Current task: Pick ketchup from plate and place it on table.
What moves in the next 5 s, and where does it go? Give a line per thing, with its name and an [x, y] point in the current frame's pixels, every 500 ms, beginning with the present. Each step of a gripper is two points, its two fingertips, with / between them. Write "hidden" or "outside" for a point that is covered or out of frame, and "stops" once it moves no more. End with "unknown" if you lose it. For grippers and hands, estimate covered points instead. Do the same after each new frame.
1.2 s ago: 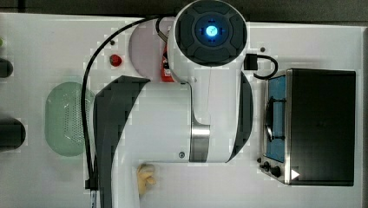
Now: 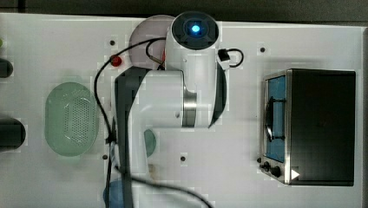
red ketchup bottle: [171, 59] hidden hidden hidden hidden hidden hidden hidden hidden [198, 94] [196, 108]
gripper: [196, 98]/[168, 85] [192, 92]/[166, 86] [186, 74]/[160, 71] [184, 72]/[161, 71] [184, 69]/[162, 68] [181, 65]/[164, 65] [181, 66]/[164, 65] [188, 62]/[170, 60] [204, 65]/[181, 60] [212, 94]/[191, 86] [205, 120]/[187, 113]

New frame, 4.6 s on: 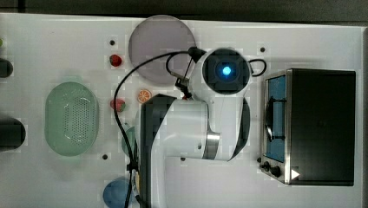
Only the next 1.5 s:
red ketchup bottle: [198, 94] [195, 112] hidden hidden
gripper: [210, 99]/[190, 91] [204, 123]/[187, 116] [201, 128]/[183, 120] [206, 121]/[183, 111]

